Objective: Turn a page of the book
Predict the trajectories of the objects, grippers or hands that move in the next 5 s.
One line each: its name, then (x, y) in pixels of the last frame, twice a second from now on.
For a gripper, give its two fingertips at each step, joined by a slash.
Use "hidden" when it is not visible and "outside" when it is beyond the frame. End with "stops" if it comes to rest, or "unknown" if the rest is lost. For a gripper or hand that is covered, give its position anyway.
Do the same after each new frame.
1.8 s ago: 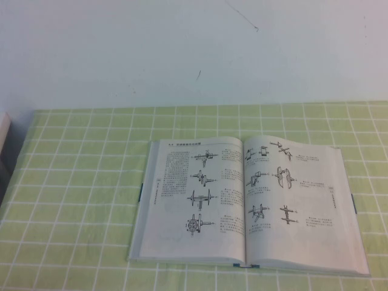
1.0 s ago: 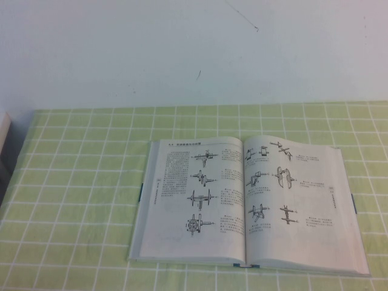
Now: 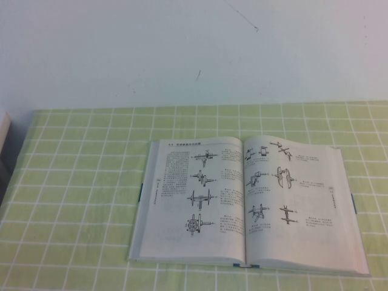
robot's left gripper: outside outside outside outside (69, 166)/(69, 166) (204, 140)/(204, 140) (234, 203)/(234, 203) (220, 212)/(221, 212) stops
robot's right gripper: outside outside outside outside outside (381, 175)/(381, 175) (351, 202)/(363, 198) (328, 190)/(347, 192) (319, 188)/(336, 191) (314, 196)/(331, 201) (310, 194)/(326, 200)

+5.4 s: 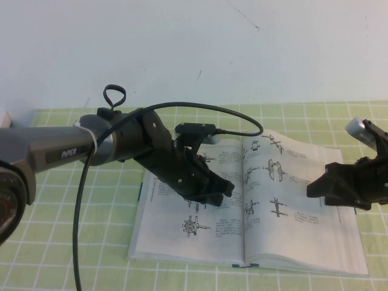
book page with mechanical diagrams: (292, 199) (294, 201) (295, 202) (292, 200) (288, 197) (283, 193) (278, 190) (275, 190) (269, 189) stops
robot's left gripper: (222, 212)/(222, 212) (222, 211)/(222, 211) (221, 211)/(221, 211) (222, 211)/(222, 211) (222, 211)/(222, 211) (222, 211)/(222, 211) (223, 211)/(223, 211) (223, 211)/(223, 211) (219, 201)/(219, 201) (233, 147)/(233, 147) (328, 170)/(328, 171)
robot's right gripper: (307, 191)/(323, 198) (304, 187)/(319, 194) (339, 188)/(341, 188) (341, 203)/(353, 203) (310, 201)/(327, 207) (301, 190)/(315, 198) (296, 185)/(309, 193) (294, 182)/(307, 191) (282, 187)/(291, 198) (281, 184)/(289, 194) (281, 184)/(289, 194)

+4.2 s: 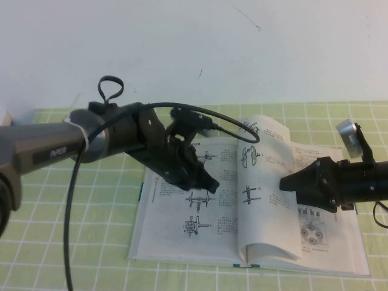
book page with mechanical diagrams: (266, 188) (266, 188) (267, 188) (266, 188) (267, 188) (267, 188) (269, 188) (274, 190) (278, 191) (280, 192) (267, 192)
robot's left gripper: (210, 181)/(210, 181) (267, 135)/(267, 135) (339, 187)/(339, 187) (318, 173)/(318, 173) (376, 239)/(376, 239) (334, 269)/(334, 269) (318, 264)/(318, 264) stops
robot's right gripper: (281, 184)/(290, 195) (281, 184)/(289, 194) (284, 190)/(293, 198) (282, 189)/(291, 197) (284, 190)/(293, 197) (284, 190)/(293, 197) (284, 192)/(294, 199) (290, 191)/(299, 199) (301, 193)/(309, 201) (318, 195)/(327, 201) (322, 195)/(322, 195)

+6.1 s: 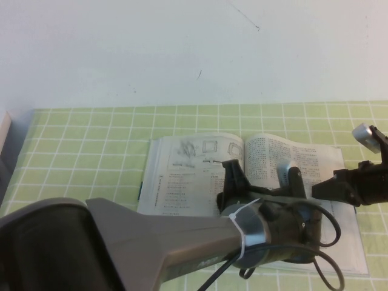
robot's left gripper: (230, 205)/(230, 205) (196, 137)/(196, 137) (120, 138)/(120, 139) (77, 214)/(77, 214) (68, 232)/(68, 232) (67, 234)/(68, 234) (67, 236)/(67, 236) (67, 236)/(67, 236) (66, 236)/(67, 236) (66, 237)/(66, 237) (77, 249)/(77, 249)
robot's right gripper: (313, 195)/(314, 195) (320, 178)/(320, 178) (373, 96)/(373, 96) outside outside outside outside outside outside stops

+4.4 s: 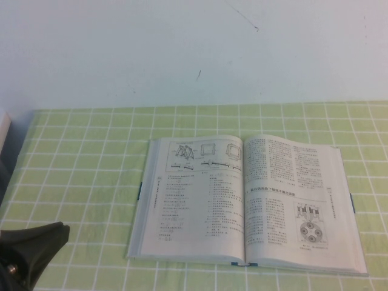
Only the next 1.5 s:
robot's left gripper: (66, 237)/(66, 237) (74, 246)/(75, 246) outside outside

